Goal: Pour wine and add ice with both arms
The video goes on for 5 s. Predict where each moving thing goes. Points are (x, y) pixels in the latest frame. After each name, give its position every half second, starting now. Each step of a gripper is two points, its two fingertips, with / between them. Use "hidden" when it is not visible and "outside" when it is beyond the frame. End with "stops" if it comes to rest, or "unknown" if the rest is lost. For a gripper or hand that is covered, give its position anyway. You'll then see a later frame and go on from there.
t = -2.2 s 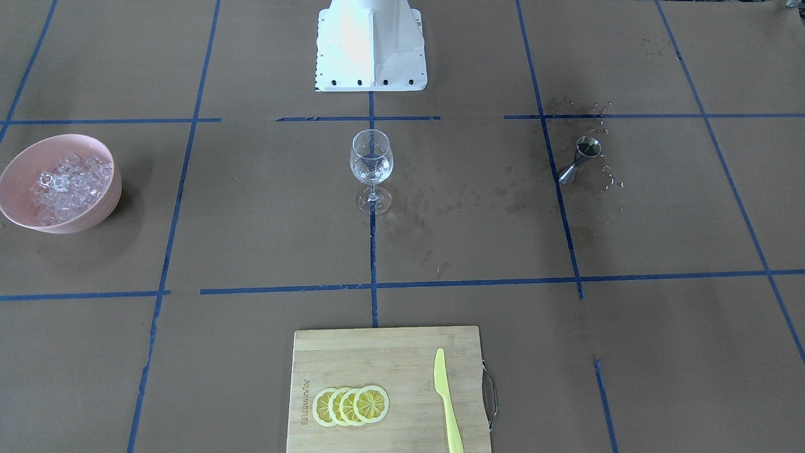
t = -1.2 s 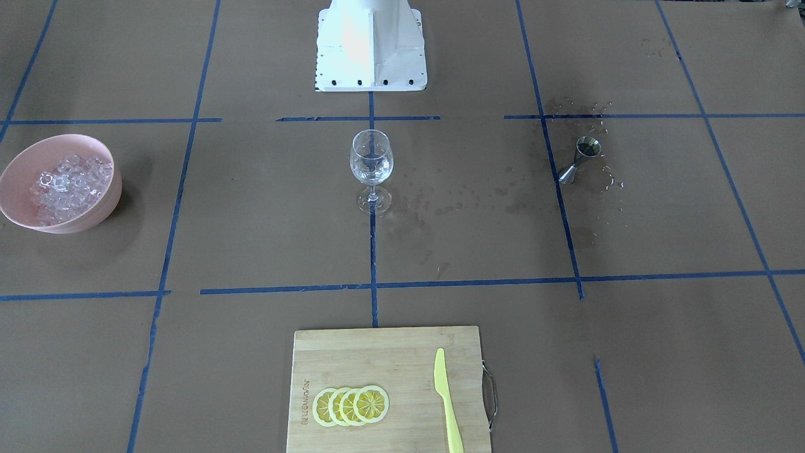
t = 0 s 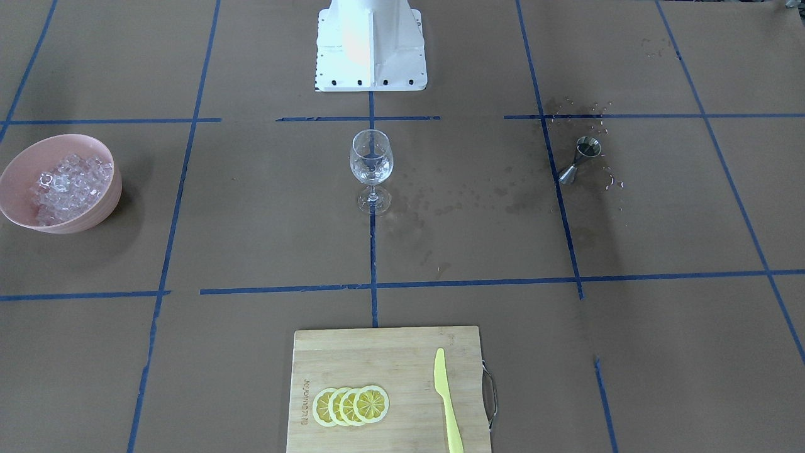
robot's left gripper: outside outside/(796, 169) (766, 203)/(705, 181) (687, 187)/(635, 169) (631, 170)/(584, 157) (610, 161)/(567, 152) (603, 161)/(562, 153) (592, 167)/(557, 161) (587, 171)/(562, 167) (585, 171)/(562, 168) (578, 171)/(566, 169)

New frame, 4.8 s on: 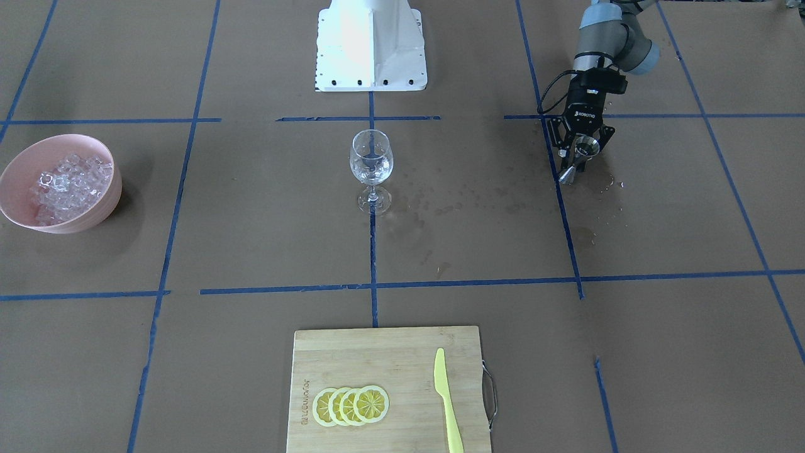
steel jigger: (579, 160) (577, 159) (570, 150) (563, 141) (541, 136) (503, 135) (465, 129) (443, 131) (426, 136) (416, 140) (413, 145)
robot's left gripper: (582, 171)/(562, 168) (576, 171)/(567, 169) (577, 167)/(567, 165) (573, 155)/(563, 152) (547, 149)/(536, 146) (509, 150)/(499, 148) (468, 146)/(458, 144) (438, 145)/(428, 142) (427, 154)/(417, 152) (426, 156)/(418, 155) (416, 159)/(408, 158)

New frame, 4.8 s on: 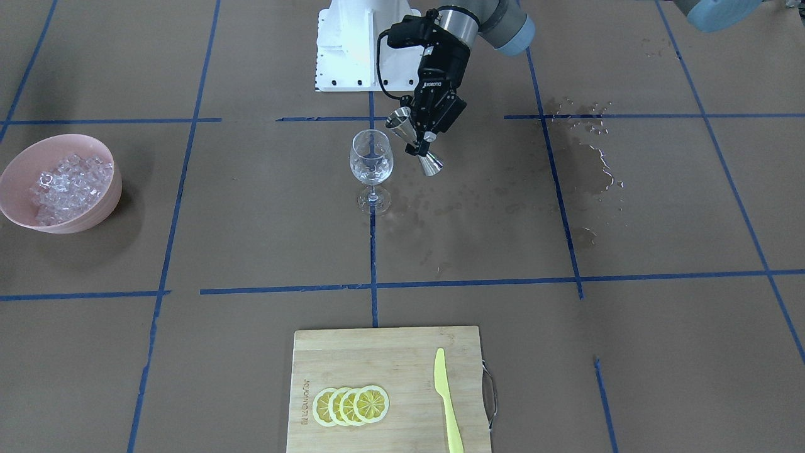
steel jigger: (414, 142) (412, 148) (413, 152) (416, 155) (419, 157) (417, 155) (407, 145) (404, 139) (402, 134) (408, 132) (429, 134)
robot's left gripper: (421, 157)/(413, 156) (418, 163)/(411, 163) (423, 165)/(417, 166) (427, 166)/(421, 168) (426, 170)/(422, 172) (421, 165)/(418, 169) (411, 158)/(410, 161) (410, 156)/(409, 160) (409, 156)/(409, 160) (404, 138)/(402, 142) (405, 137)/(400, 140)

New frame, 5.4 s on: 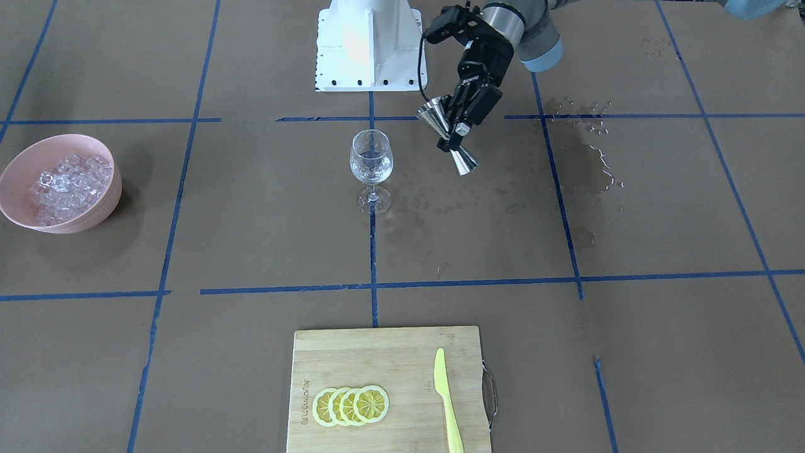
steel jigger: (448, 136) (497, 142) (546, 149) (582, 155) (587, 160) (592, 165) (591, 167) (586, 167) stops
robot's left gripper: (451, 150)/(444, 151) (533, 154)/(523, 152) (572, 159)/(562, 156) (585, 174)/(575, 170) (610, 186)/(600, 183) (599, 184)/(590, 181) (584, 179)/(575, 175) stops

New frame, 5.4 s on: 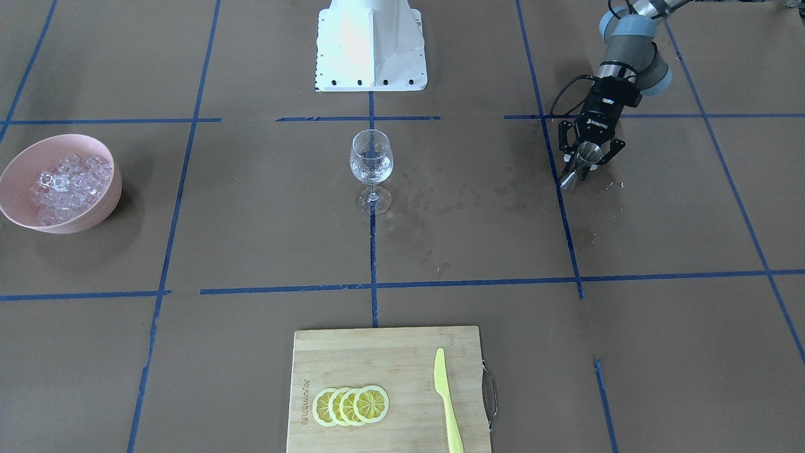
robot's left gripper: (580, 179)/(567, 175) (591, 180)/(564, 170) (615, 173)/(573, 161) (617, 160)/(572, 146) (633, 167)/(584, 151) (704, 214)/(645, 200) outside/(787, 227) outside outside outside outside
robot's right gripper: outside outside outside outside outside outside outside outside outside outside (67, 178)/(16, 183)

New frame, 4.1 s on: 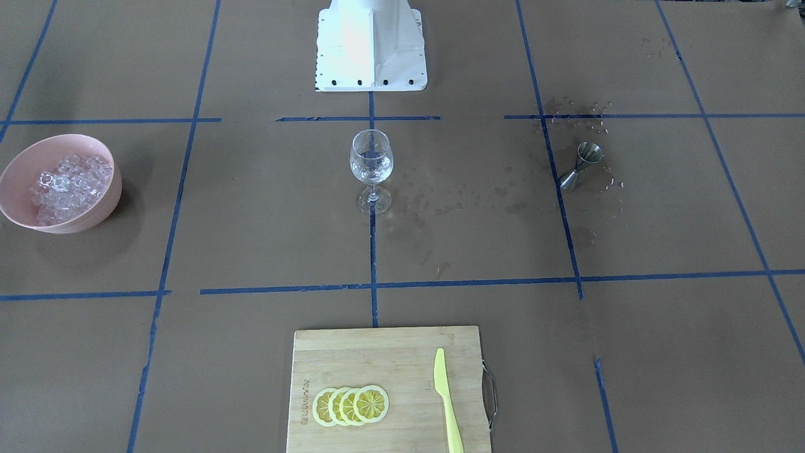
clear ice cube: (59, 182) (59, 182) (59, 182) (59, 182) (59, 182) (59, 182) (77, 184) (98, 186) (173, 168) (253, 149) (333, 130)
robot's right gripper: outside outside (74, 180)/(25, 186) (86, 187)/(49, 192) (81, 186)/(53, 190) (76, 187)/(59, 189) (82, 184)/(70, 186) (110, 185)/(98, 188) (170, 172)/(156, 175) (280, 136)/(267, 138) (347, 129)/(334, 131)

